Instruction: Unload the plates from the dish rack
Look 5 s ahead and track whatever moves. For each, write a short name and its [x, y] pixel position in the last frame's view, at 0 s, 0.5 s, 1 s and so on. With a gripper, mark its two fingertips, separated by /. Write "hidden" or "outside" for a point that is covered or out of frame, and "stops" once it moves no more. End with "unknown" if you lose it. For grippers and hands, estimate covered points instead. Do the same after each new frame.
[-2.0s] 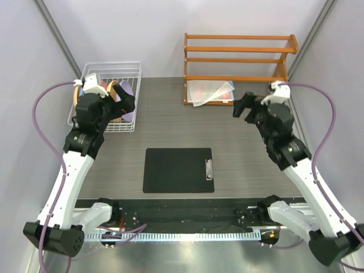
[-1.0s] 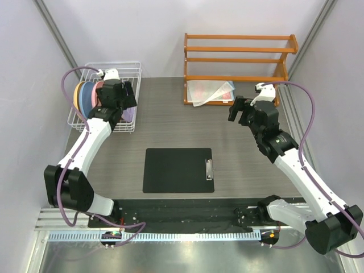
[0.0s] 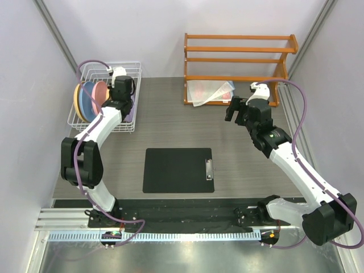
purple plate: [126, 101] [126, 94] [126, 87] [145, 95] [167, 105] [187, 113] [217, 119] [218, 131] [219, 133] stops
robot's left gripper: [116, 98]/[119, 97] [117, 97]/[117, 97] [119, 87]/[119, 87] [135, 90]/[135, 90] [161, 111]/[161, 111] [166, 112]/[166, 112] [145, 110]/[166, 108] [124, 106]/[145, 103] [116, 106]/[138, 102] [108, 106]/[129, 101] [102, 103]/[119, 99]
robot's right gripper: [228, 109]/[248, 112] [227, 111]/[247, 114] [226, 112]/[246, 114] [218, 113]/[236, 115] [205, 115]/[220, 117] [207, 118]/[207, 118] [235, 126]/[236, 126] [237, 137]/[238, 137] [236, 138]/[243, 142] [244, 123]/[255, 128] [243, 125]/[252, 129]

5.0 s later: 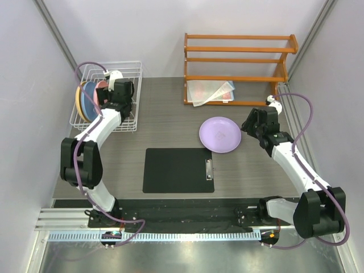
yellow plate: hidden [115, 100] [112, 92] [133, 82] [170, 101] [185, 112] [188, 116] [218, 118] [219, 129] [217, 135] [217, 135]
robot's left gripper: [102, 103]/[120, 99] [106, 102]/[107, 102] [103, 98]/[103, 97] [114, 86]/[114, 86] [155, 106]/[155, 106] [167, 116]/[167, 116] [160, 119]/[176, 116] [133, 113]/[154, 109] [117, 110]/[139, 105] [114, 110]/[136, 105] [93, 108]/[113, 100]
robot's right gripper: [243, 125]/[253, 129] [242, 127]/[249, 131] [239, 128]/[247, 132] [229, 128]/[239, 131] [208, 118]/[218, 120] [202, 120]/[211, 122] [208, 120]/[208, 121] [238, 125]/[239, 125] [236, 137]/[237, 137] [230, 132]/[242, 137] [236, 123]/[250, 128]

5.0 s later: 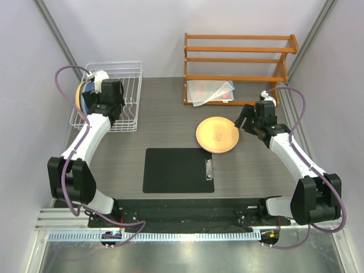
pink plate: hidden [105, 102] [105, 102] [103, 100] hidden [147, 96] [181, 109] [187, 114] [216, 117] [217, 128] [216, 134]
robot's left gripper: [93, 108]/[113, 100] [89, 103]/[103, 97] [92, 103]/[94, 103] [91, 103]/[92, 103] [90, 91]/[90, 91] [126, 99]/[126, 99] [164, 115]/[165, 115] [170, 120]/[170, 120] [141, 117]/[161, 114] [114, 106]/[136, 102] [94, 106]/[114, 99]
robot's right gripper: [236, 123]/[250, 128] [234, 128]/[246, 132] [234, 127]/[245, 131] [233, 128]/[245, 132] [233, 127]/[245, 131] [219, 121]/[230, 124] [201, 119]/[212, 121] [205, 119]/[205, 119] [234, 124]/[235, 124] [235, 134]/[235, 135] [228, 131]/[240, 134]

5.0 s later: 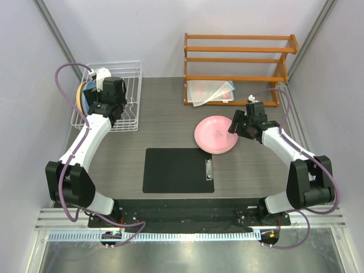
blue plate: [92, 102] hidden [93, 102] [93, 102] [94, 102] [94, 102] [96, 100] [96, 98] [98, 89] [128, 86] [167, 104]
robot's left gripper: [94, 105]/[114, 98] [80, 104]/[99, 96] [81, 103]/[98, 97] [81, 96]/[98, 89] [82, 101]/[97, 95] [85, 99]/[88, 98] [86, 101]/[88, 100] [88, 97]/[89, 97] [88, 89]/[89, 89] [113, 89]/[115, 88] [162, 110]/[163, 109]
robot's right gripper: [229, 130]/[241, 134] [235, 121]/[249, 125] [231, 124]/[245, 128] [230, 124]/[243, 128] [229, 125]/[241, 129] [228, 127]/[240, 130] [227, 126]/[239, 129] [226, 126]/[238, 130] [227, 125]/[239, 128] [224, 119]/[237, 122] [207, 115]/[217, 118]

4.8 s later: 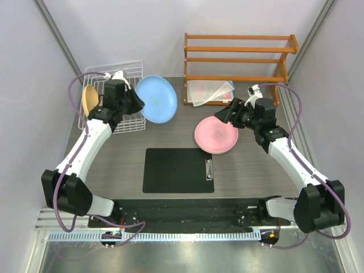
blue plate: [156, 99] [177, 108] [199, 118] [215, 126] [216, 132] stops
yellow plate: [91, 105] [91, 105] [91, 105] [91, 105] [91, 105] [91, 105] [92, 105] [91, 103] [91, 100] [91, 97] [89, 88]
robot's left gripper: [142, 104]/[143, 103] [174, 115]/[175, 115] [154, 114]/[172, 111] [111, 104]/[133, 100] [86, 106]/[107, 100] [78, 102]/[97, 95] [80, 103]/[85, 101] [79, 103]/[80, 103] [84, 99]/[84, 99] stops
robot's right gripper: [215, 114]/[226, 118] [203, 118]/[211, 120] [218, 122]/[218, 122] [234, 132]/[234, 132] [227, 129]/[241, 133] [233, 118]/[250, 122] [230, 121]/[244, 124] [228, 122]/[243, 125] stops

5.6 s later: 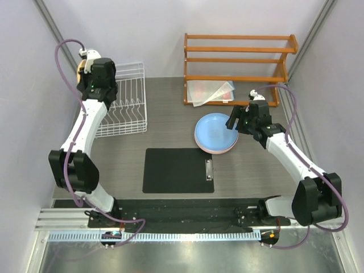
yellow plate: [86, 77] [160, 104] [178, 116] [180, 119] [184, 121] [199, 119] [212, 123] [216, 129] stops
robot's left gripper: [80, 87]/[81, 87] [149, 109]/[150, 109] [159, 119]/[159, 119] [161, 122]/[161, 122] [164, 124]/[165, 124] [155, 126]/[173, 122] [138, 130]/[157, 127] [133, 127]/[153, 123] [126, 124]/[147, 120] [120, 122]/[142, 119] unknown
robot's right gripper: [227, 124]/[242, 127] [211, 120]/[224, 122] [203, 122]/[215, 124] [200, 125]/[211, 127] [203, 125]/[203, 125] [216, 125]/[217, 125] [234, 130]/[234, 130] [228, 129]/[241, 133] [239, 123]/[257, 127] [247, 133]/[267, 137] unknown

